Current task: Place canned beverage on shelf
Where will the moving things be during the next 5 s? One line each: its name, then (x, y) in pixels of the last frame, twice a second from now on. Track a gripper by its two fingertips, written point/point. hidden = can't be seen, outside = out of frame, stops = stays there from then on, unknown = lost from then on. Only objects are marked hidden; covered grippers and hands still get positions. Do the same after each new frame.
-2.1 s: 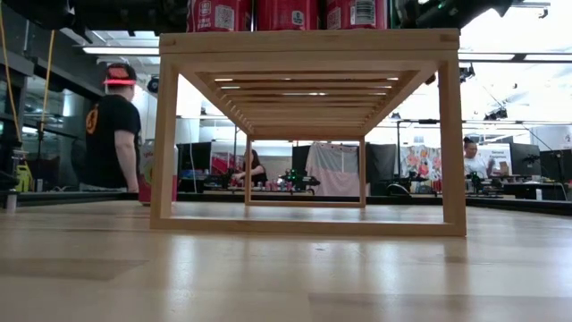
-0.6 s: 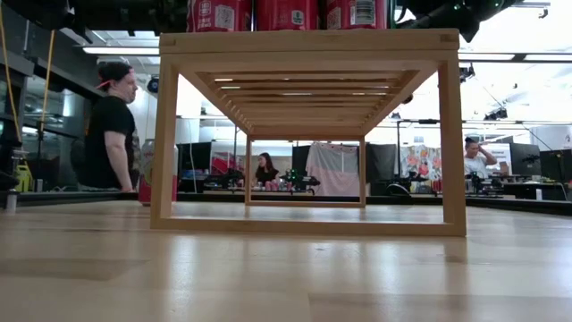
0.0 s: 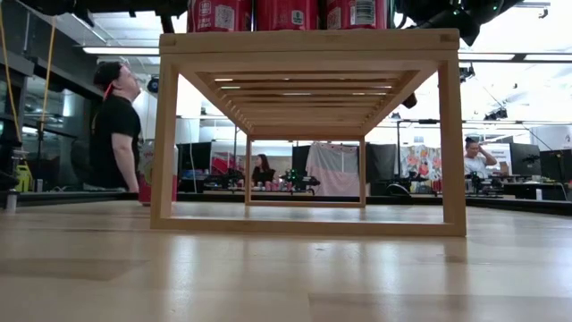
robot's left gripper: outside (207, 3)/(207, 3) (207, 3)/(207, 3) (207, 3)/(207, 3) (207, 4)/(207, 4) (207, 3)/(207, 3) (208, 1)/(208, 1) outside outside (210, 4)/(210, 4) (210, 9)/(210, 9)
robot's right gripper: (348, 94)/(348, 94) (347, 92)/(347, 92) (340, 91)/(340, 91) (321, 89)/(321, 89) (296, 85)/(296, 85) (291, 81)/(291, 81) (293, 77)/(293, 77) (300, 79)/(300, 79) (304, 84)/(304, 84) (306, 87)/(306, 87) (308, 97)/(308, 97)

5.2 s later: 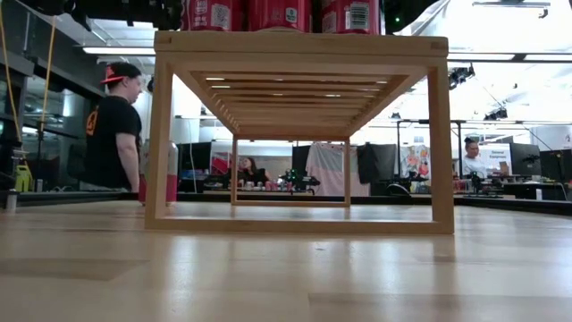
robot's left gripper: (210, 9)/(210, 9) (210, 9)/(210, 9) (210, 9)/(210, 9) (210, 9)/(210, 9) (210, 9)/(210, 9) (210, 8)/(210, 8) outside outside (214, 13)/(214, 6) (211, 38)/(217, 12) (205, 34)/(214, 14)
robot's right gripper: (310, 98)/(310, 98) (311, 91)/(311, 91) (312, 101)/(312, 101) (313, 98)/(313, 98) (313, 96)/(313, 96) (333, 67)/(333, 67) (385, 34)/(385, 34) (394, 12)/(394, 12) (389, 19)/(389, 19) (385, 26)/(385, 26) (380, 34)/(380, 34)

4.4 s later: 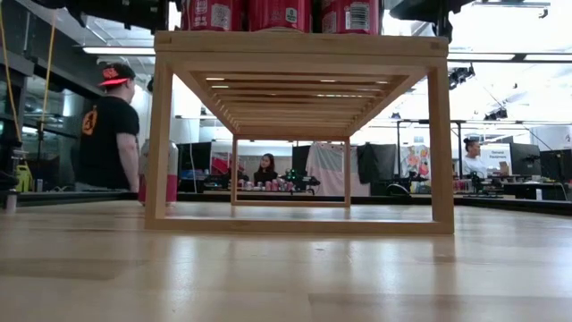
pink and white beverage can: (158, 173) (158, 173) (158, 173) (158, 173) (158, 173) (158, 173) (158, 173) (158, 173) (163, 173) (167, 173) (170, 173)
robot's left gripper: (211, 39)/(216, 14) (207, 34)/(215, 13) (202, 39)/(211, 20) (201, 40)/(210, 21) (194, 49)/(206, 33) (155, 108)/(178, 102) (151, 140)/(177, 136) (145, 147)/(175, 146) (148, 149)/(180, 147) (151, 156)/(184, 154) (156, 159)/(187, 157)
robot's right gripper: (386, 24)/(386, 24) (380, 34)/(380, 34) (380, 34)/(380, 34) (380, 34)/(380, 34) (381, 37)/(381, 37) (382, 42)/(383, 42) (385, 47)/(385, 47) (385, 48)/(385, 49) (387, 52)/(387, 52) stops

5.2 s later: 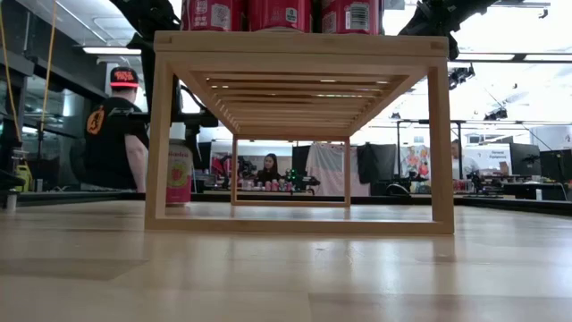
pink and white beverage can: (173, 173) (164, 159) hidden hidden hidden hidden hidden hidden hidden hidden hidden
robot's left gripper: (159, 158)/(184, 157) (154, 144)/(175, 144) (182, 64)/(196, 58) (251, 45)/(253, 37) (258, 79)/(259, 72) (257, 80)/(259, 71) (258, 77)/(260, 68) (253, 47)/(256, 40) outside outside outside
robot's right gripper: (388, 54)/(388, 54) (388, 54)/(388, 54) (388, 54)/(388, 54) (388, 53)/(388, 53) (391, 57)/(391, 57) (391, 57)/(391, 57) (391, 57)/(391, 57) (391, 57)/(391, 57) (388, 53)/(388, 53) (385, 45)/(385, 45) (382, 40)/(382, 40)

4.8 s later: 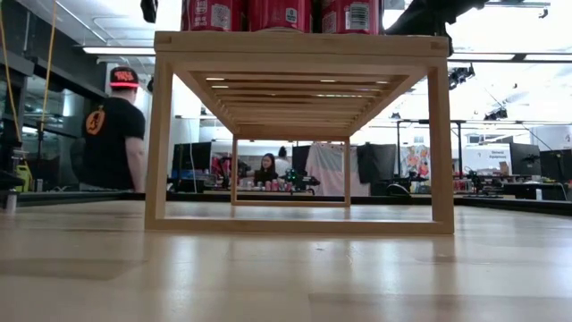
robot's right gripper: (383, 41)/(383, 41) (384, 45)/(384, 45) (384, 9)/(389, 45) outside/(506, 37) outside outside outside outside outside outside outside

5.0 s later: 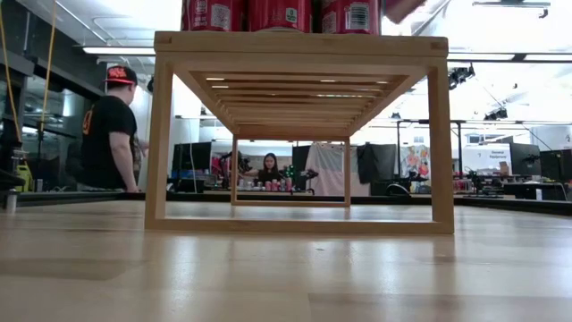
robot's right gripper: outside outside outside outside outside outside outside outside/(319, 4) outside outside outside

